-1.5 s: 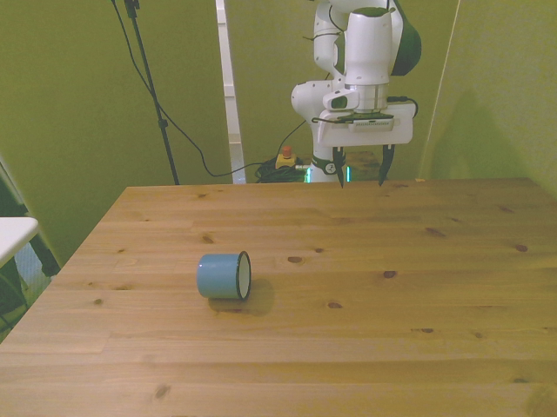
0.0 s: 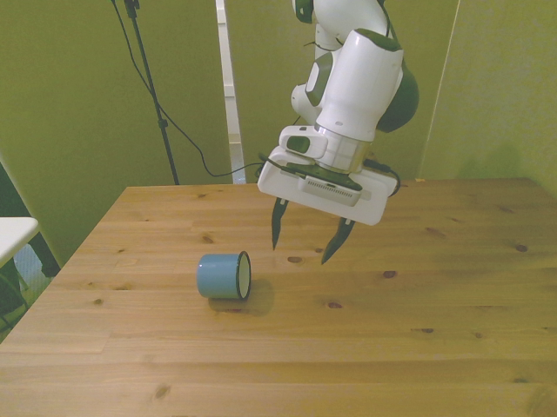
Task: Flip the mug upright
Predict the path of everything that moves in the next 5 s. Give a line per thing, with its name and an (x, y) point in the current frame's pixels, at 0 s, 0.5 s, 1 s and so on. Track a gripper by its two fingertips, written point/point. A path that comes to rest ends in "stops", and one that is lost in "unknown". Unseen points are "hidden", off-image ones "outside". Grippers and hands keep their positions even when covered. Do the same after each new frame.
blue enamel mug: (224, 276) (224, 276) (224, 276) (224, 276) (224, 276) (224, 276) (222, 276) (217, 276) (217, 267) (223, 244) (262, 247)
gripper: (278, 246)/(322, 259) (234, 243)/(274, 263) (221, 242)/(259, 268) (217, 247)/(251, 275) (207, 248)/(240, 278) (195, 253)/(227, 283) (191, 249)/(221, 279) (201, 258)/(217, 273) (204, 261)/(209, 266) (198, 237)/(198, 237) (246, 242)/(246, 242)

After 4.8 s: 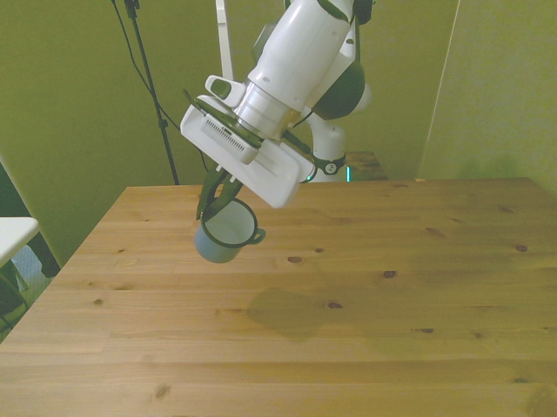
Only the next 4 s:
blue enamel mug: (226, 231) (308, 263) (341, 273) (359, 285) (374, 296) (379, 297) (383, 298) stops
gripper: (212, 222)/(212, 222) (285, 260)/(285, 260) (315, 275)/(315, 275) (329, 291)/(329, 291) (349, 297)/(349, 297) (356, 298)/(356, 298) (359, 299)/(359, 299) (355, 295)/(365, 295) (319, 254)/(349, 253)

